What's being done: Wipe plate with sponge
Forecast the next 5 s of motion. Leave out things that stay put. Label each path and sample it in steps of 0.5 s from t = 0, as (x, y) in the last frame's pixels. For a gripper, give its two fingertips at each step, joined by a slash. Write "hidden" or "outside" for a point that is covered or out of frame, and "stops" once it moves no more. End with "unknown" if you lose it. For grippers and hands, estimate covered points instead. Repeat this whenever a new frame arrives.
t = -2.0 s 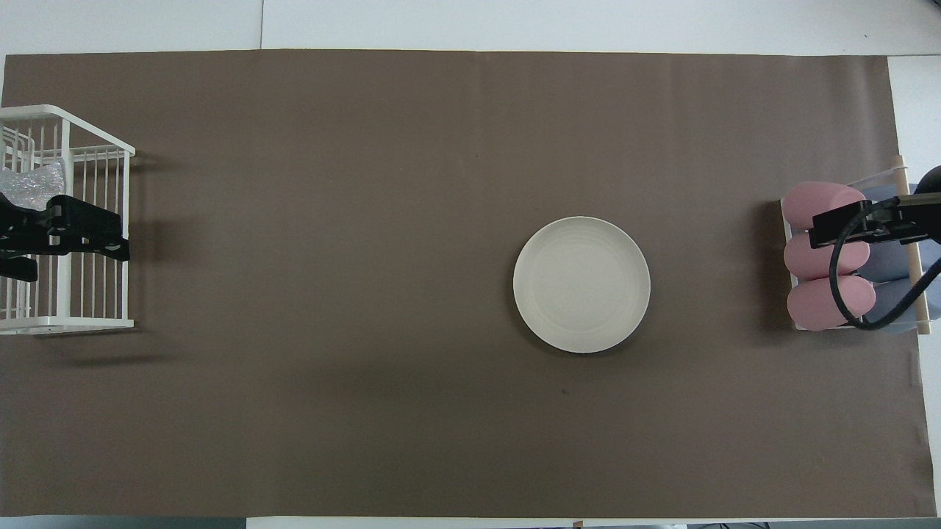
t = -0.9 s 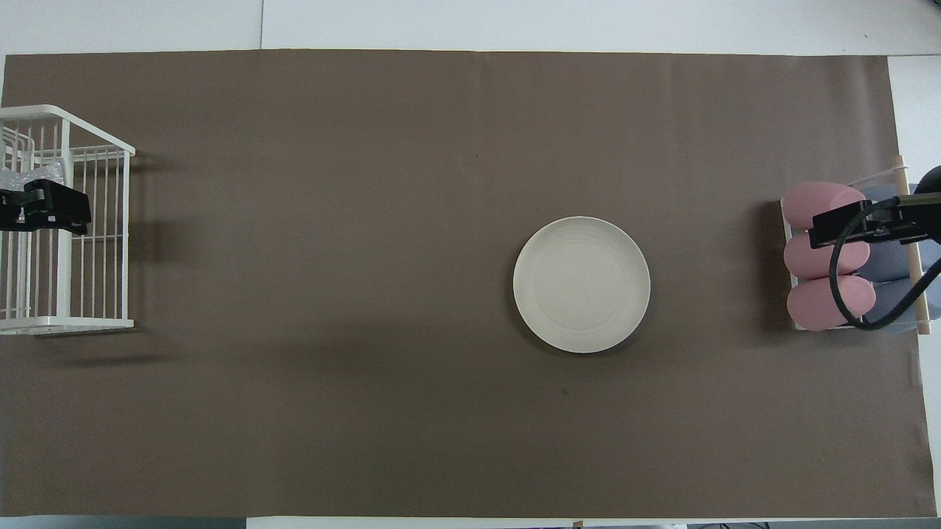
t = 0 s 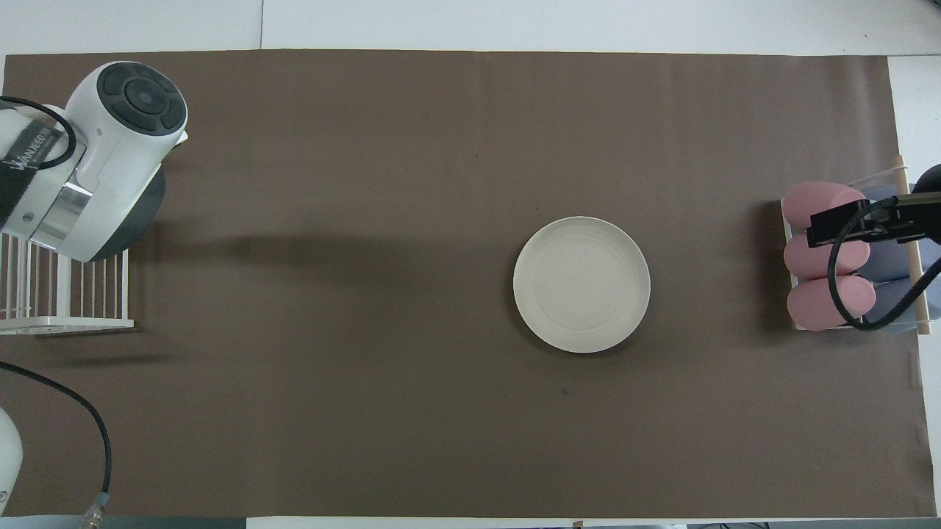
silver mesh sponge: hidden hidden hidden hidden hidden (148, 188) (214, 188) (277, 225) (328, 253) (349, 263) (357, 270)
robot's left gripper: (105, 194)/(23, 178) (94, 198)/(18, 182) (68, 197)/(20, 189) (47, 193)/(43, 193) (57, 176)/(53, 175) (154, 173)/(151, 175) (193, 172)/(192, 174) (251, 221)/(251, 223) (304, 244)/(304, 245) (330, 262)/(330, 263) (328, 262)/(328, 263)
robot's right gripper: (897, 232)/(814, 237) (886, 234)/(805, 237) (841, 252)/(765, 226) (757, 260)/(696, 207) (643, 267)/(603, 194) (523, 220)/(502, 140) (451, 234)/(433, 154) (425, 278)/(400, 206) (414, 305)/(383, 236) (407, 303)/(375, 234) (404, 305)/(374, 238)

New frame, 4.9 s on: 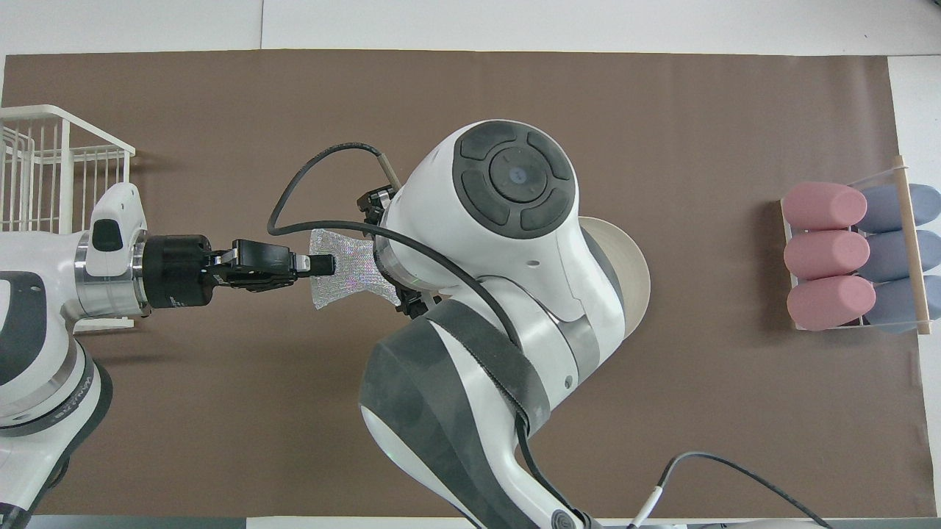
silver mesh sponge: (357, 270) (356, 270) (354, 270) (354, 271) (355, 275) (398, 275) (474, 273) (547, 272) (556, 288) (591, 291) (596, 294)
robot's left gripper: (329, 262)/(329, 263) (327, 263)/(327, 264) (327, 263)/(327, 264) (327, 264)/(327, 265) (330, 268)/(330, 270) (316, 257)/(317, 277) (287, 262)/(273, 284) (223, 245)/(176, 264) (140, 252)/(61, 262) (122, 288)/(35, 297) (138, 247)/(57, 257)
robot's right gripper: (404, 303)/(374, 236) (391, 298)/(363, 229) (391, 308)/(366, 242) (383, 298)/(367, 258) (375, 281)/(371, 271) (417, 278)/(414, 271) (537, 247)/(534, 240) (566, 278)/(563, 272) (573, 289)/(570, 283) (606, 289)/(603, 284) (611, 291)/(608, 286)

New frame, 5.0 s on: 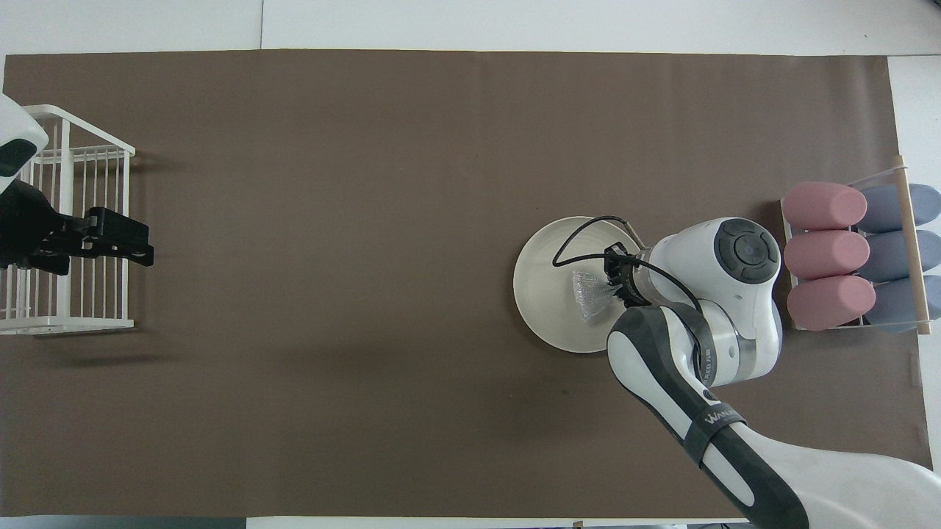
silver mesh sponge: (597, 294) (572, 295) (566, 299) (601, 295) (611, 295) (570, 294) (541, 293) (538, 289) (520, 293) (474, 322) (456, 334)
robot's left gripper: (139, 248)/(58, 258) (123, 237)/(38, 247) (122, 238)/(37, 248) (119, 237)/(34, 248) (116, 237)/(32, 249) (110, 237)/(24, 249) (110, 237)/(24, 249) (110, 237)/(23, 249) (102, 236)/(16, 249) (104, 237)/(18, 251) (169, 228)/(119, 262)
robot's right gripper: (611, 291)/(608, 286) (574, 298)/(571, 293) (597, 292)/(594, 286) (623, 290)/(620, 285) (628, 291)/(625, 286) (575, 289)/(572, 284) (547, 291)/(545, 286) (552, 294)/(549, 289) (531, 294)/(527, 288) (481, 335)/(478, 328) (479, 333)/(476, 326)

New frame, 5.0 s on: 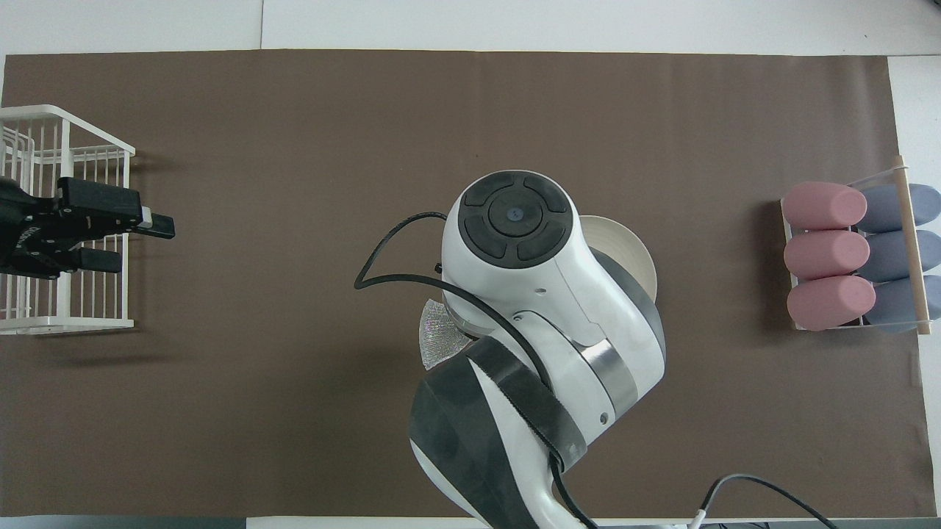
silver mesh sponge: (456, 334) (456, 331) (456, 329) (456, 329) (457, 329) (459, 329) (452, 324) (374, 279) (251, 249) (134, 241) hidden
robot's left gripper: (167, 229)/(116, 262) (285, 252)/(271, 291) (390, 305)/(378, 329) (449, 321)/(431, 342) (449, 326)/(445, 331) (448, 327)/(447, 329) (431, 314)/(430, 316) (351, 277)/(349, 279) (236, 242)/(232, 244) (124, 232)/(118, 232) (24, 204)/(17, 203)
robot's right gripper: (479, 333)/(476, 326) (481, 329)/(477, 322) (481, 329)/(477, 322) (481, 329)/(477, 322) (481, 329)/(477, 322) (483, 333)/(475, 316) (560, 319)/(516, 261) (747, 269)/(676, 239) (814, 261)/(734, 242) (836, 259)/(757, 240) (890, 242)/(811, 238)

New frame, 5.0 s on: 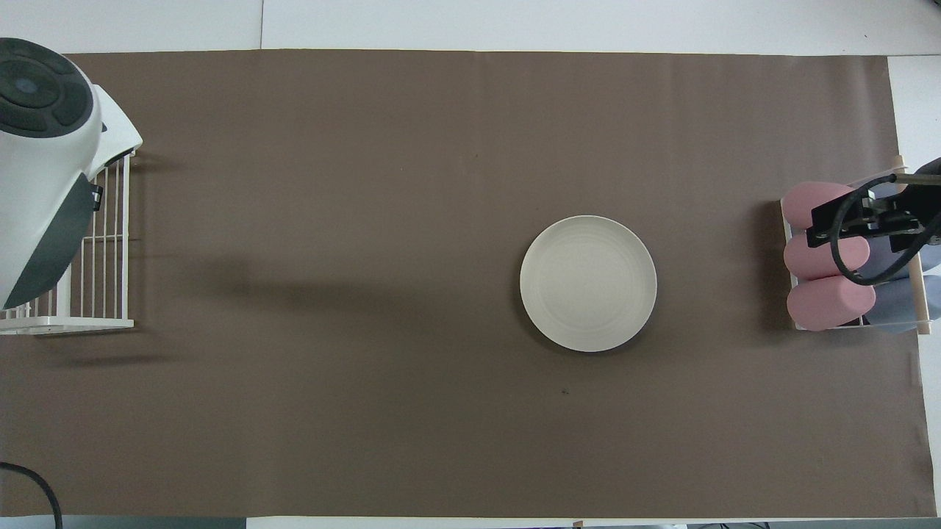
robot's left gripper: (24, 205)/(17, 204) (6, 167)/outside (10, 191)/(4, 189) (30, 202)/(24, 201) (63, 200)/(10, 188) (95, 200)/(18, 188) (145, 171)/(70, 181) (125, 182)/(47, 206) (124, 244)/(43, 260) (127, 259)/(48, 275) (123, 260)/(43, 276)
robot's right gripper: (889, 243)/(810, 238) (911, 236)/(831, 232) stops

